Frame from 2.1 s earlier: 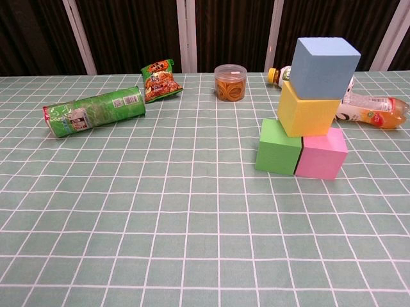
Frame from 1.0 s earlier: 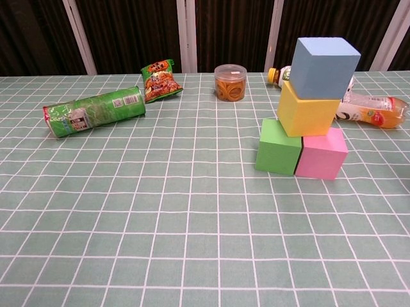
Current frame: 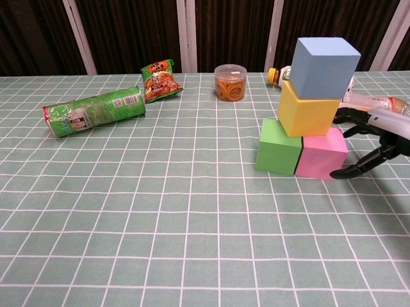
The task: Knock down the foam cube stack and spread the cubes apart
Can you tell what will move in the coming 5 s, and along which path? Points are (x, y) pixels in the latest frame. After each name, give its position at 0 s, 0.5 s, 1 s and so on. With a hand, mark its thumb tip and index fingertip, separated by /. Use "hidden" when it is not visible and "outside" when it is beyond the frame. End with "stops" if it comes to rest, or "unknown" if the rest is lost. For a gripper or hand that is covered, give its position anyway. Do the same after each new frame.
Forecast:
pink foam cube: (320, 152) (314, 152) (321, 141) (356, 100) (395, 136) (383, 165) stops
green foam cube: (279, 146) (274, 143) stops
yellow foam cube: (307, 109) (304, 101) (304, 90) (261, 96) (261, 113) stops
blue foam cube: (324, 68) (316, 59) (305, 48) (269, 94) stops
five-fingered robot hand: (331, 175)/(331, 121) (318, 167)/(324, 125) (324, 156)/(329, 119) (357, 118)/(368, 77) (407, 154)/(409, 109) (402, 180)/(395, 114) (368, 148)/(365, 75) (302, 144)/(299, 79) (264, 149)/(265, 86) (254, 150)/(257, 90) (255, 155)/(256, 98)

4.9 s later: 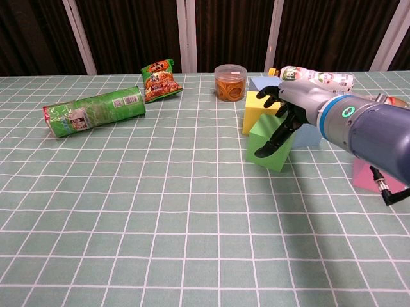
green foam cube: (272, 142) (270, 145) (263, 153) (263, 172) (252, 191) stops
yellow foam cube: (261, 113) (261, 113) (261, 113) (261, 114) (261, 114) (261, 114) (261, 114) (261, 114) (260, 115) (253, 115) (239, 114)
five-fingered robot hand: (255, 154)/(257, 97) (252, 159)/(253, 107) (246, 161)/(246, 122) (252, 177)/(245, 130) (261, 170)/(249, 97) (281, 114)/(288, 50) (269, 114)/(278, 57) (256, 120)/(263, 68) (251, 125)/(259, 74) (242, 123)/(250, 73) (227, 120)/(236, 71)

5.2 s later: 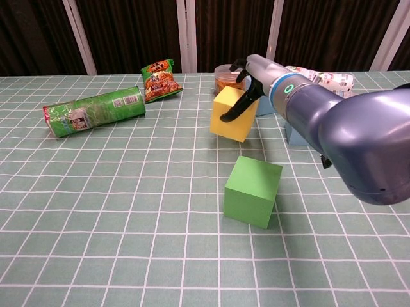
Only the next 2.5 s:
yellow foam cube: (234, 114) (202, 122) (195, 132) stops
five-fingered robot hand: (221, 119)/(231, 70) (187, 128)/(196, 73) (213, 110)/(222, 49) (293, 85)/(304, 16) (373, 87)/(379, 6) outside

